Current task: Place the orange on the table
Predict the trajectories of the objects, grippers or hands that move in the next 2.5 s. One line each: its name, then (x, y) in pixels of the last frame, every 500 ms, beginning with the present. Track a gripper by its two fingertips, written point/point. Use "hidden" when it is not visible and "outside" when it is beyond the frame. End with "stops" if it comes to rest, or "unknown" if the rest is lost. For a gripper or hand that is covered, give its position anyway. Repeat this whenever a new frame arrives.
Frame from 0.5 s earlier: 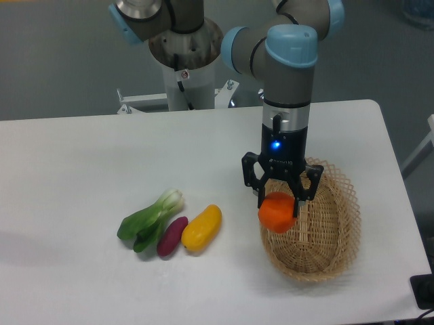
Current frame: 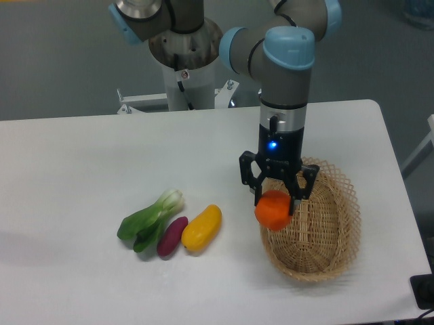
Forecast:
orange: (274, 210) (256, 193) (228, 173) (213, 171) (209, 173) (210, 173)
gripper: (289, 215)/(262, 209) (273, 198)/(251, 189) (237, 179)/(222, 166) (217, 178)/(205, 164) (222, 182)/(201, 159) (229, 188)/(207, 165)

